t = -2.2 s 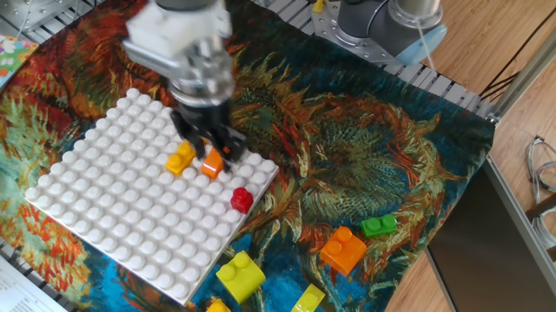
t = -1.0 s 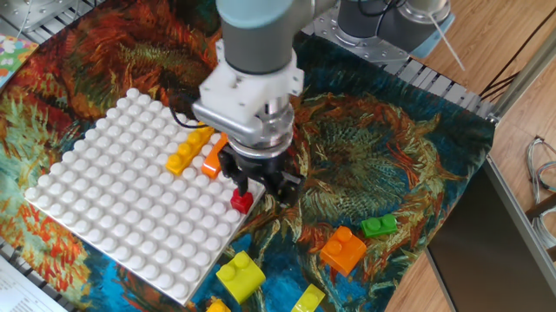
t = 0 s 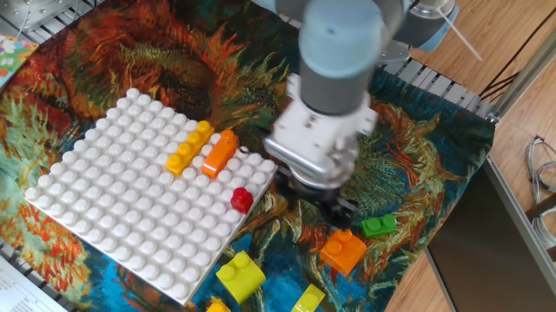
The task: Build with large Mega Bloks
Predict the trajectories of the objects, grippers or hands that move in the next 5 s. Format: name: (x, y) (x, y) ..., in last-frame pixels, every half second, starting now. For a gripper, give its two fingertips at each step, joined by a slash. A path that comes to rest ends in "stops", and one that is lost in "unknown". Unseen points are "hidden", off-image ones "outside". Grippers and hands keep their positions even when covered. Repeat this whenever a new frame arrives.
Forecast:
wide orange curved block: (343, 251) (343, 251) (343, 251) (343, 251) (343, 251) (343, 251) (344, 250) (345, 249) (338, 236) (330, 221) (321, 206)
gripper: (332, 229)/(298, 210) (352, 237)/(321, 217) (353, 244)/(326, 223) (356, 243)/(330, 222) (362, 241)/(340, 222) (363, 242)/(342, 223) (352, 239)/(343, 232) (348, 234)/(348, 233) (352, 223)/(352, 222) (346, 220)/(346, 219) (325, 188)/(324, 188)

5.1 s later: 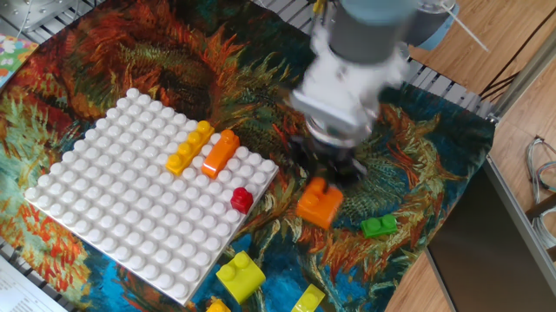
wide orange curved block: (320, 203) (285, 176) (250, 149) (215, 122) (195, 120) (171, 117) (161, 117) (155, 118) (152, 120) (151, 125) (149, 129)
gripper: (322, 184)/(321, 184) (300, 166)/(299, 165) (254, 135)/(254, 134) (216, 106)/(216, 106) (192, 93)/(191, 93) (167, 98)/(167, 98) (152, 98)/(151, 97) (151, 101)/(150, 101) (148, 104)/(148, 104) (149, 104)/(148, 104) (146, 113)/(145, 112)

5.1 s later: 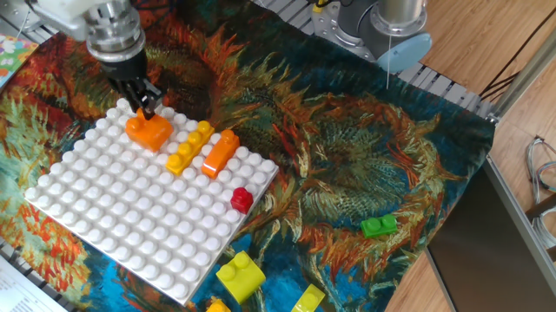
gripper: (145, 115)/(145, 115) (146, 117)/(146, 117) (145, 114)/(144, 113) (147, 119)/(147, 119) (149, 120)/(148, 119) (149, 121)/(148, 121) (149, 124)/(148, 123) (152, 126)/(130, 116) (139, 118)/(135, 117) (138, 118)/(137, 118) (140, 123)/(139, 123)

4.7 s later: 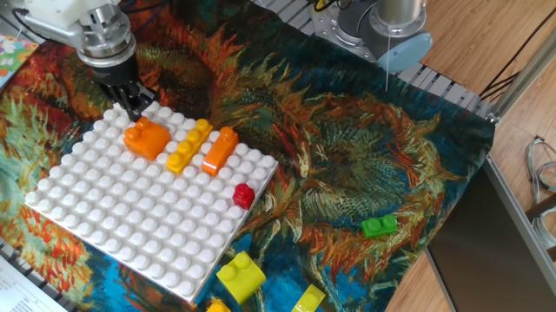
gripper: (138, 119)/(137, 119) (141, 124)/(140, 124) (142, 121)/(142, 120) (148, 115)/(132, 109) (154, 122)/(136, 114) (175, 132)/(155, 121) (207, 156)/(191, 147) (227, 165)/(210, 156) (237, 169)/(220, 161) (276, 192)/(260, 182) (306, 203)/(285, 193)

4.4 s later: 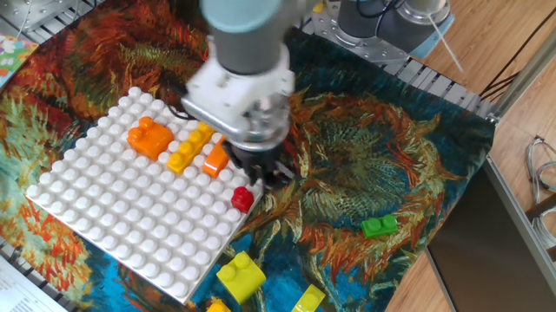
gripper: (272, 190)/(257, 181) (299, 201)/(278, 191) (337, 206)/(317, 194) (358, 211)/(336, 198) (382, 209)/(359, 196) (389, 213)/(366, 200) (402, 223)/(378, 209) (407, 215)/(381, 200) (408, 211)/(380, 196) (403, 214)/(377, 198) (397, 222)/(374, 204)

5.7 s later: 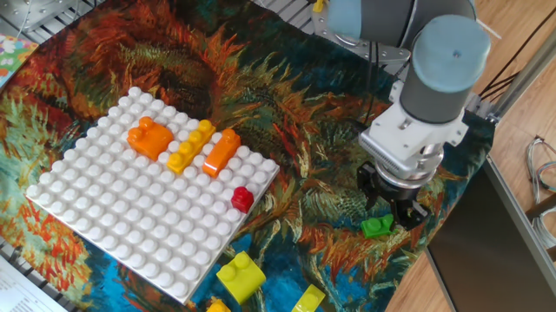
green two-stud block: (379, 226) (379, 227) (379, 228) (379, 231) (381, 234) (386, 231) (390, 220) (366, 210) (349, 199) (318, 179) (289, 159)
gripper: (396, 226)/(374, 207) (396, 233)/(375, 213) (399, 236)/(378, 218) (395, 237)/(375, 220) (392, 238)/(380, 228) (389, 233)/(389, 232) (397, 220)/(396, 220) (383, 217)/(382, 216) (353, 196)/(353, 196) (325, 180)/(325, 180) (287, 152)/(286, 152)

